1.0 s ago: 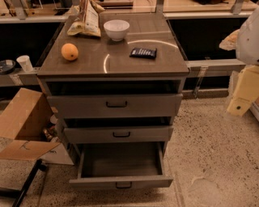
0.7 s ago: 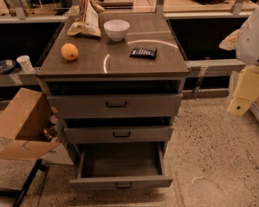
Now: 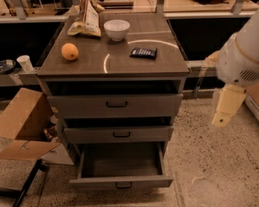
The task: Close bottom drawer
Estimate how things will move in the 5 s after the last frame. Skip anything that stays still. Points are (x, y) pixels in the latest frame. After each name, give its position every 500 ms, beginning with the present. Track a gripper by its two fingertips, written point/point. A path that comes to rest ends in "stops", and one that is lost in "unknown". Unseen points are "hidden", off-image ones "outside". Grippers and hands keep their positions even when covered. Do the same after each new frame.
white robot gripper with yellow fingers: (204, 63)/(215, 127) (183, 100)/(194, 156) (172, 119)/(182, 172) (165, 131)/(175, 181) (159, 142)/(168, 190) (152, 160)/(163, 203) (144, 174)/(157, 205) (143, 183)/(153, 205) (141, 195)/(147, 205) (139, 193)/(142, 199) (139, 192)/(140, 196)

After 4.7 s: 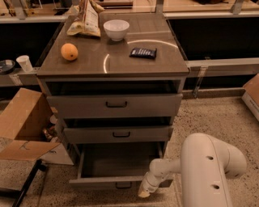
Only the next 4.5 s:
grey bottom drawer with black handle: (121, 167) (121, 167) (121, 167) (121, 165) (121, 161) (121, 156) (121, 153) (121, 151) (121, 149) (121, 148)
white robot gripper with yellow fingers: (139, 192)/(140, 197) (139, 192)/(140, 196) (139, 190)/(140, 197) (139, 185)/(140, 200) (141, 175)/(142, 205) (139, 167)/(141, 193) (139, 161)/(141, 186) (139, 157)/(140, 181) (140, 154)/(142, 179) (141, 152)/(143, 180)

